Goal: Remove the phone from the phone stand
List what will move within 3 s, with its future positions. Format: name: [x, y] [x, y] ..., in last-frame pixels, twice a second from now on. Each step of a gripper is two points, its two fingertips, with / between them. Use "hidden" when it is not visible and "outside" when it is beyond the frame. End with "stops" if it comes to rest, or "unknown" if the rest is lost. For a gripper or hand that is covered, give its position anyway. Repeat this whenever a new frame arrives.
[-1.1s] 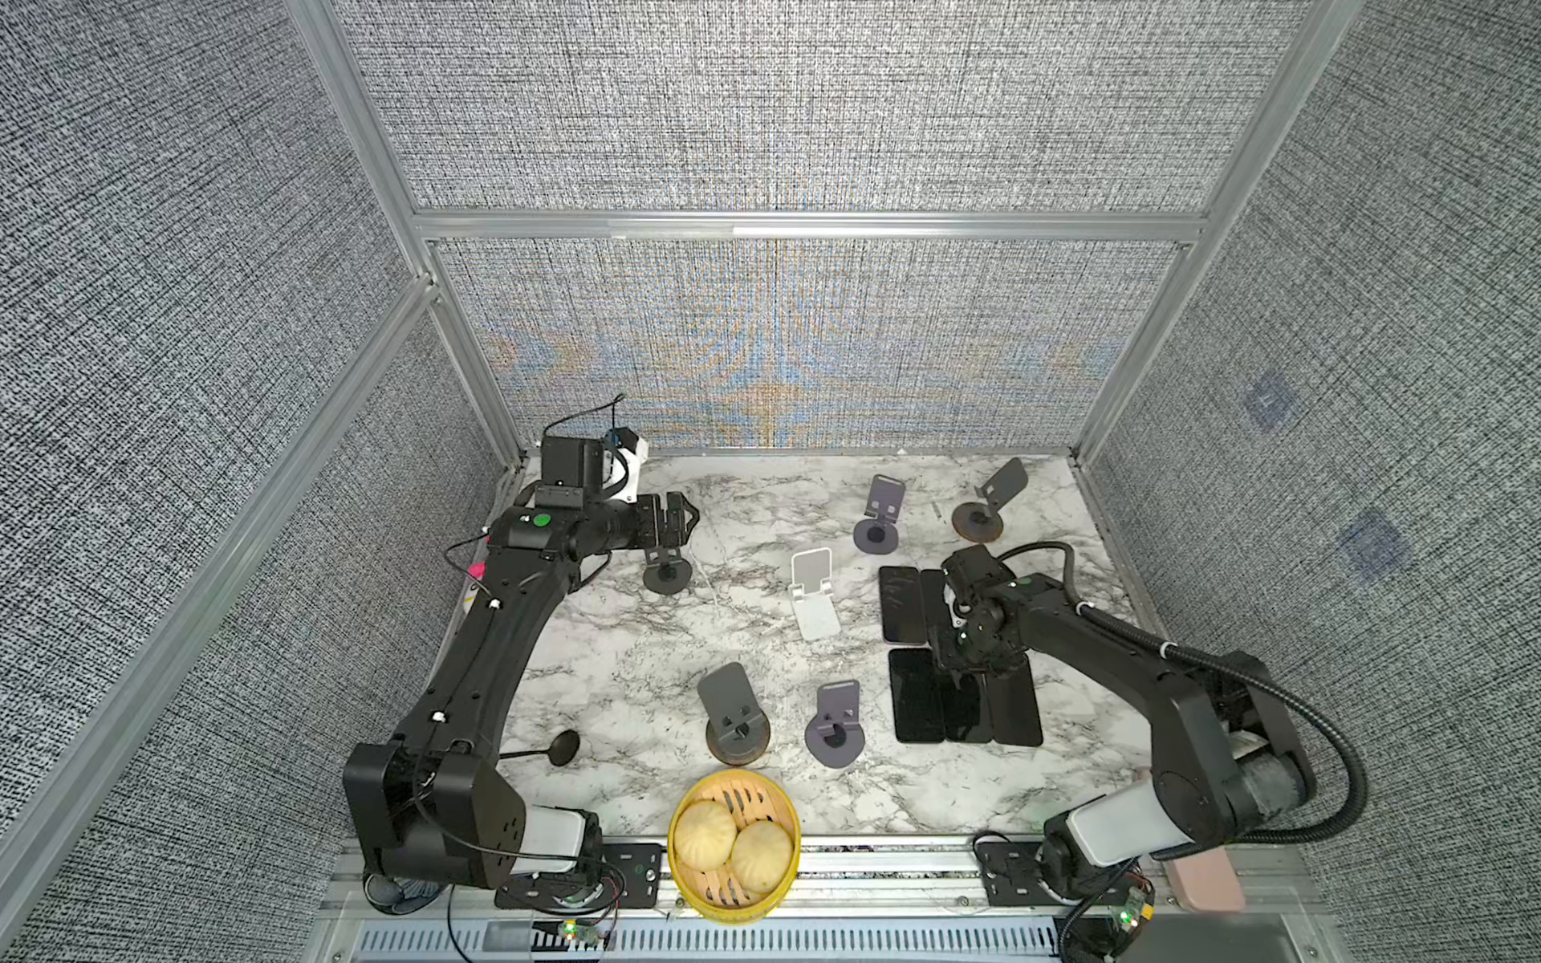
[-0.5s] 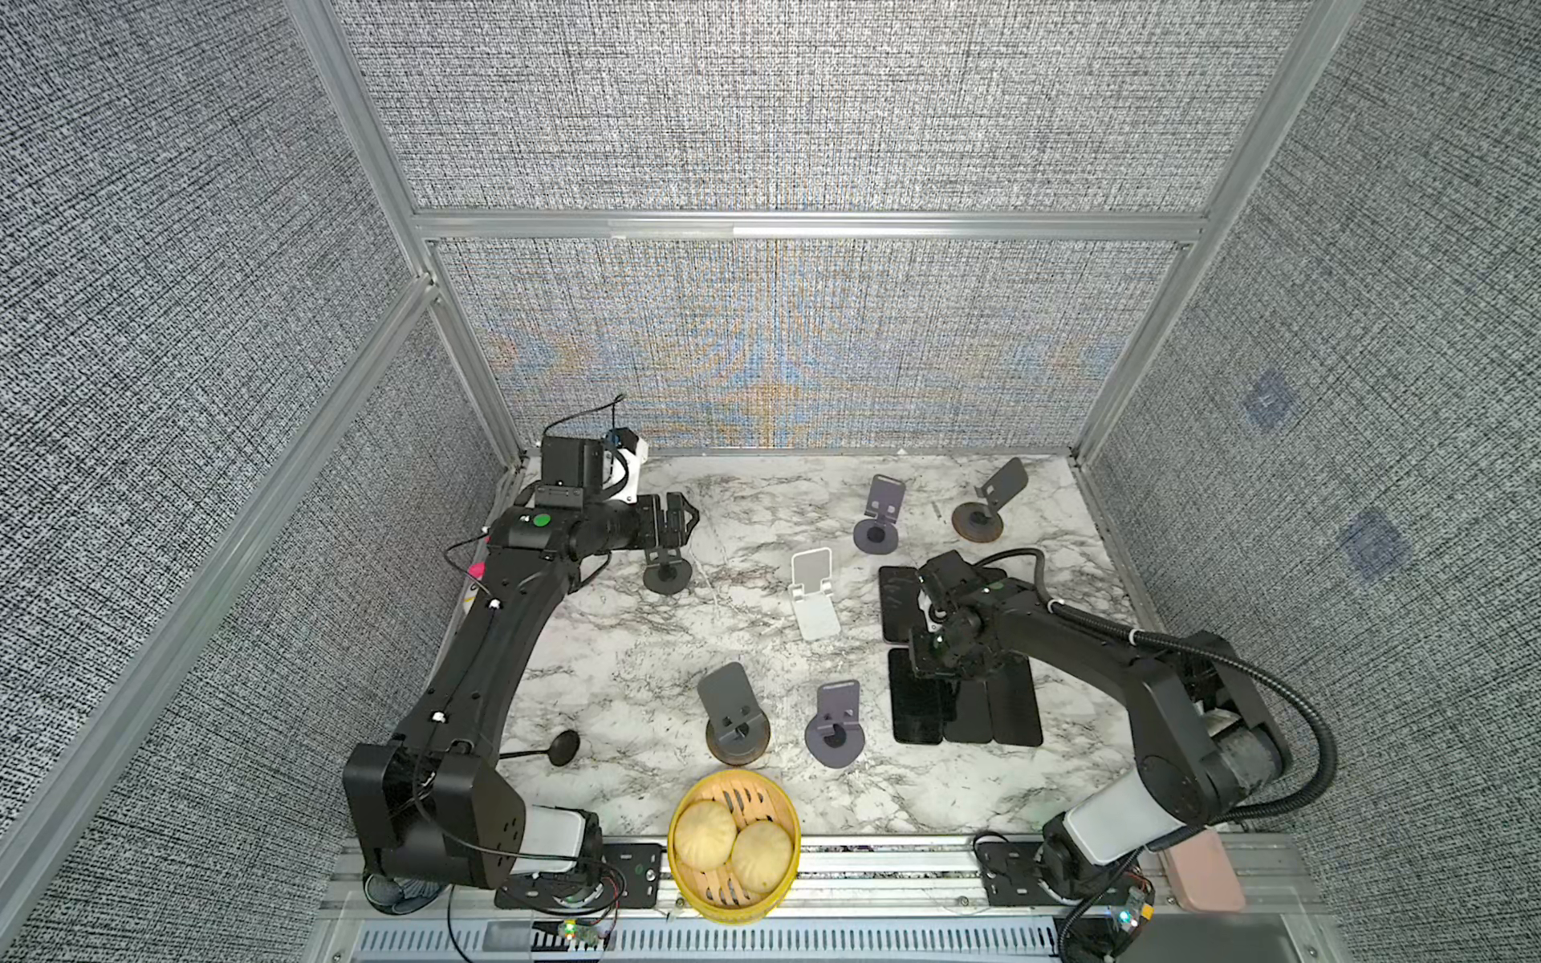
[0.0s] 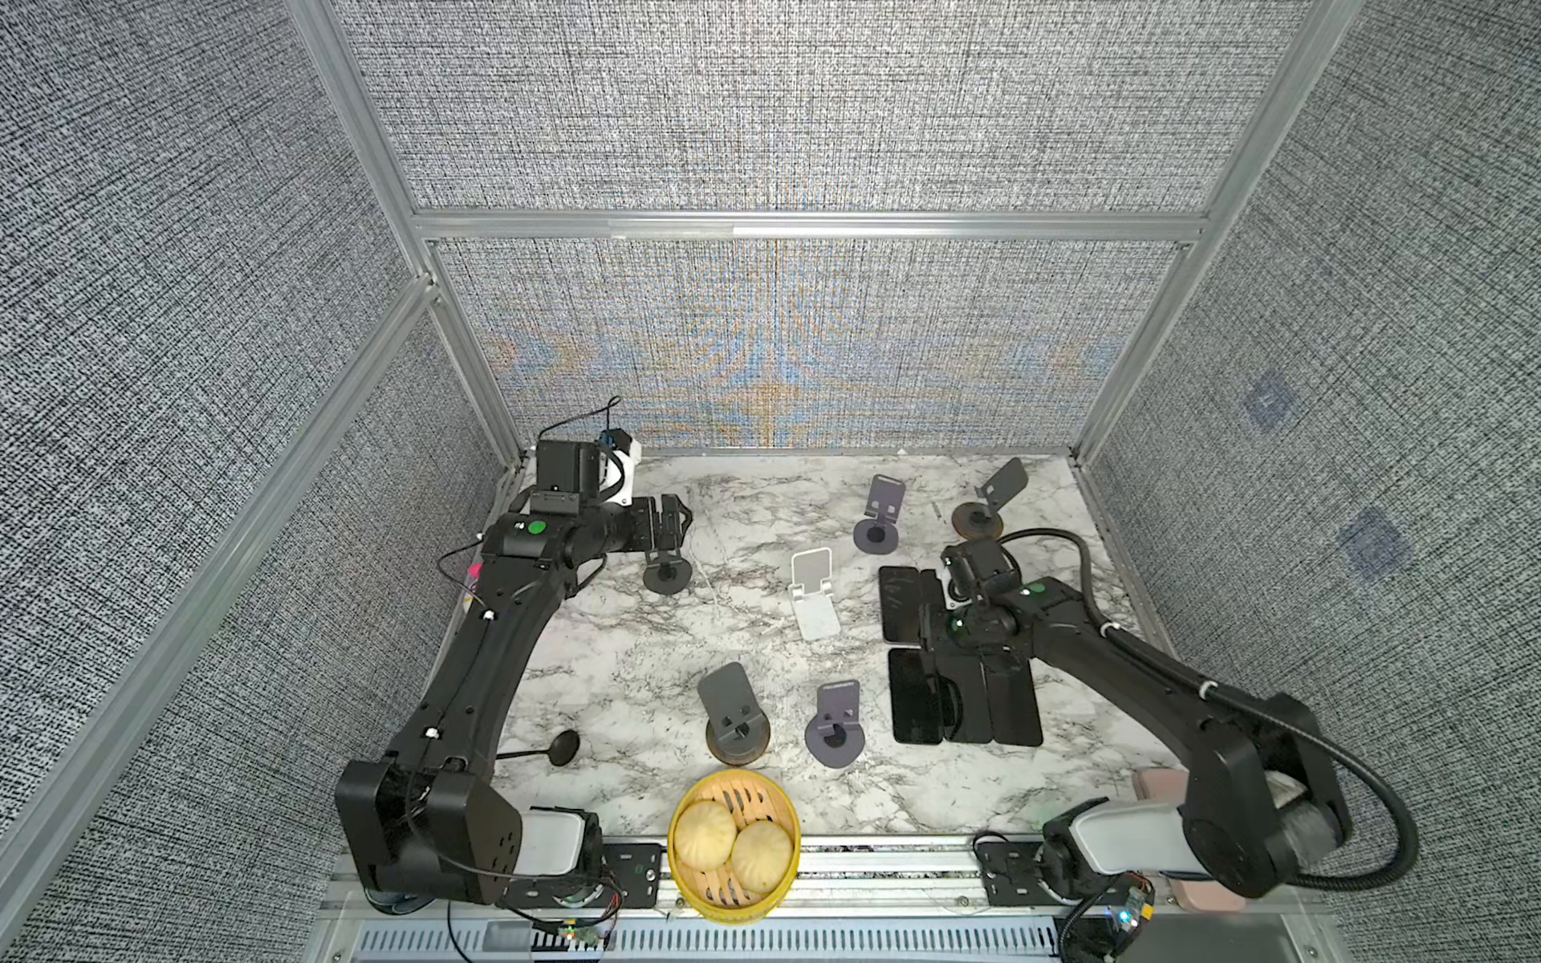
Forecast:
robot's left gripper: [631, 518]/[689, 517] [577, 592]/[640, 579] [557, 596]/[620, 590] [560, 577]/[621, 572] stops
robot's right gripper: [917, 636]/[952, 637] [947, 609]/[1007, 605] [946, 613]/[1006, 602] [950, 595]/[1010, 585] [962, 594]/[1022, 589] [963, 581]/[1022, 578] [963, 582]/[1021, 579]

